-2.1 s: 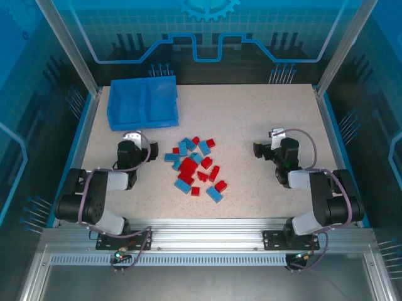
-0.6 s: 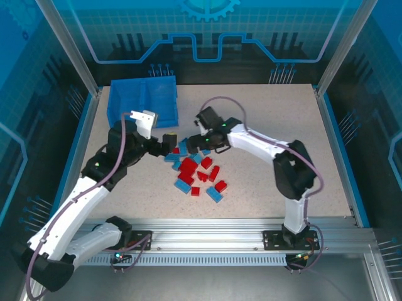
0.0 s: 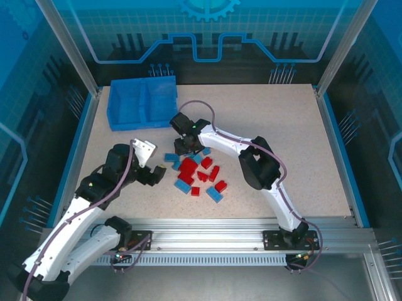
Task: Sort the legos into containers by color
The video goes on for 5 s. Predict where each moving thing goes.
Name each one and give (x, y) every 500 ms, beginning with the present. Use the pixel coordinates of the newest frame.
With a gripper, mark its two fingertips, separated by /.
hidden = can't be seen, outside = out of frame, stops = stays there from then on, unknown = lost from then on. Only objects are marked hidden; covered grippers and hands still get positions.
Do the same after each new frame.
robot's left gripper: (140, 153)/(161, 166) (138, 151)/(160, 163) (116, 144)/(142, 149) (116, 145)/(142, 150) (117, 146)/(143, 150) (138, 143)/(160, 140) (188, 136)/(203, 137) (195, 135)/(205, 138) (197, 138)/(202, 139) (184, 119)/(189, 119) (126, 99)/(130, 97)
robot's right gripper: (181, 150)/(191, 147) (183, 146)/(189, 144) (156, 101)/(162, 99) (155, 113)/(165, 108) (157, 106)/(168, 100) (209, 142)/(223, 138) (232, 154)/(249, 154) (234, 157)/(252, 157) (232, 157)/(250, 158) (229, 153)/(246, 154) (229, 152)/(246, 153)

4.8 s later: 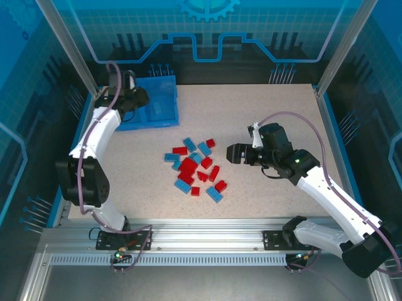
small red lego brick: hidden (131, 102) (128, 111) stops
blue lego brick: (189, 145) (189, 145) (189, 145) (189, 145) (184, 137) (176, 124) (167, 111) (164, 111) (161, 113) (158, 116) (158, 116)
robot's left gripper: (140, 98)/(145, 97) (126, 105)/(130, 102) (125, 110)/(131, 105) (154, 121)/(165, 120) (151, 150)/(171, 161) (149, 151)/(169, 162) (135, 146)/(158, 155) (126, 146)/(151, 152) (126, 146)/(151, 153) (131, 148)/(155, 154) (189, 137)/(209, 141)
robot's right gripper: (229, 152)/(246, 153) (230, 151)/(247, 152) (231, 152)/(249, 152) (197, 146)/(212, 140) (184, 142)/(196, 137) (186, 144)/(192, 141) (174, 118)/(179, 116) (159, 104)/(164, 101) (156, 101)/(166, 95) (174, 99)/(188, 90) (225, 157)/(243, 154)

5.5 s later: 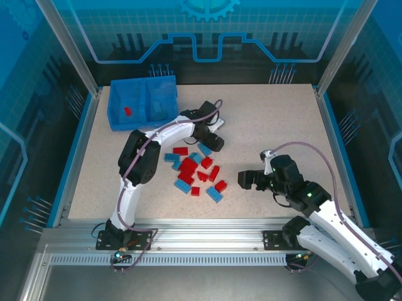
blue lego brick: (204, 149) (204, 149) (204, 149) (204, 149) (204, 149) (204, 149) (204, 149) hidden hidden (173, 99) (165, 104)
robot's left gripper: (205, 139)/(218, 147) (207, 142)/(213, 147) (207, 130)/(212, 133) (135, 95)/(141, 93) (126, 114)/(134, 110) (124, 112)/(131, 106) (148, 129)/(163, 130) (149, 144)/(169, 156) (146, 144)/(167, 156) (121, 140)/(146, 145) (120, 141)/(146, 145)
robot's right gripper: (240, 174)/(260, 173) (239, 175)/(258, 174) (233, 168)/(252, 167) (225, 159)/(244, 158) (227, 160)/(246, 158) (222, 159)/(242, 156) (201, 146)/(217, 140) (200, 150)/(211, 145) (203, 148)/(208, 145) (173, 106)/(178, 103) (164, 108)/(170, 104)

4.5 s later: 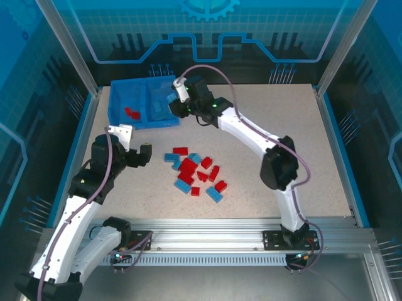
blue lego brick: (173, 99) (165, 104) (168, 114) hidden hidden (168, 114) (168, 114) hidden hidden hidden (168, 114)
long red lego brick: (180, 151) (180, 151) (180, 151) hidden hidden hidden hidden hidden hidden hidden (138, 102)
robot's left gripper: (121, 140)/(146, 145) (120, 141)/(146, 145) (122, 142)/(147, 145) (145, 148)/(167, 153) (165, 154)/(186, 151) (174, 152)/(192, 151) (175, 151)/(189, 151) (172, 136)/(186, 136) (125, 101)/(138, 95) (123, 108)/(133, 97) (123, 106)/(133, 94)
robot's right gripper: (172, 106)/(178, 103) (164, 108)/(170, 104) (162, 106)/(170, 101) (199, 139)/(210, 133) (218, 161)/(237, 156) (223, 163)/(243, 159) (222, 166)/(241, 162) (220, 165)/(240, 161) (214, 156)/(234, 152) stops

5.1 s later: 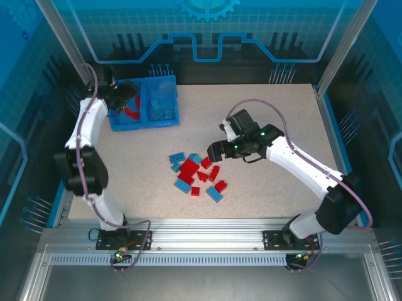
blue lego brick: (195, 158) (195, 158) (195, 158) hidden hidden (167, 99) (166, 107) (165, 114) stops
robot's left gripper: (125, 103)/(135, 92) (161, 136)/(177, 145) (163, 163)/(174, 183) (164, 162)/(175, 182) (138, 143)/(159, 155) (126, 136)/(149, 143) (126, 137)/(149, 143) (125, 139)/(148, 139) (180, 152)/(201, 154) (200, 158)/(213, 165) (202, 162)/(209, 166)
robot's right gripper: (212, 155)/(231, 151) (198, 157)/(211, 149) (191, 159)/(199, 152) (193, 159)/(197, 156) (182, 122)/(187, 119) (162, 100)/(167, 98) (159, 99)/(168, 93) (176, 101)/(190, 93) (219, 155)/(236, 148) (244, 163)/(266, 162) (235, 168)/(254, 165)

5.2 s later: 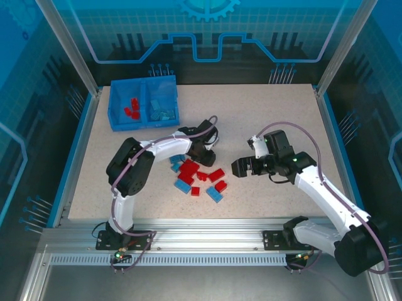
robot's left gripper: (203, 159)/(209, 162) (162, 111)/(169, 111) (119, 100)/(125, 95) (115, 100)/(124, 95) (138, 106)/(149, 99) (167, 144)/(182, 148) (169, 150)/(183, 158) (171, 154)/(182, 160) (174, 155)/(178, 157) (154, 98)/(160, 98) (154, 92)/(163, 90)
robot's right gripper: (233, 168)/(251, 165) (233, 160)/(251, 157) (236, 157)/(254, 154) (237, 156)/(256, 154) (233, 153)/(251, 152) (229, 153)/(247, 152) (228, 154)/(246, 152) (219, 159)/(236, 155) (216, 160)/(233, 155) (217, 157)/(235, 151) (221, 156)/(239, 150)

